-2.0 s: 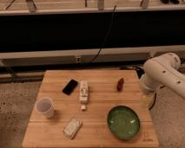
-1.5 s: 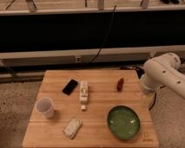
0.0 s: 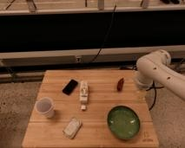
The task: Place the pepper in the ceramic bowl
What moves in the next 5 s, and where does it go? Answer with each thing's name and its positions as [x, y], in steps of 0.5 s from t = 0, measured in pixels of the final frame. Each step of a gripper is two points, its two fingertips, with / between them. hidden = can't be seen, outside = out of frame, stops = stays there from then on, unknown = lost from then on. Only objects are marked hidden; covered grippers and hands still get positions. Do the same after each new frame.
robot's right gripper: [137, 102]/[132, 82] [134, 98]/[128, 79] [131, 96]/[126, 78] [129, 93]/[124, 76] [127, 91]/[121, 74] [126, 91]/[119, 74] [125, 91]/[118, 75] [124, 92]/[116, 77] [123, 94]/[115, 79] [123, 94]/[115, 80] [123, 95]/[115, 81]

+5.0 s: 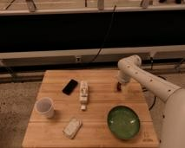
robot's right gripper: [123, 95]/[115, 81] [123, 95]/[114, 81] [123, 95]/[114, 81] [123, 95]/[114, 82] [123, 95]/[114, 82] [123, 96]/[114, 82] [123, 96]/[114, 82] [123, 96]/[114, 83] [122, 95]/[115, 85] [120, 91]/[117, 88] [121, 90]/[120, 89]

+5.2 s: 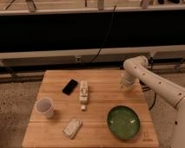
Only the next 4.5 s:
dark red pepper: [124, 84] [125, 85] [125, 90] [126, 96] [127, 102] [125, 105] [125, 105] hidden hidden [123, 122]
robot's right gripper: [121, 90]/[121, 89] [122, 91]/[121, 90] [122, 95]/[121, 94] [123, 101]/[122, 100] [123, 107]/[122, 106] [123, 111]/[119, 107] [127, 117]/[115, 103] [129, 119]/[115, 102] stops

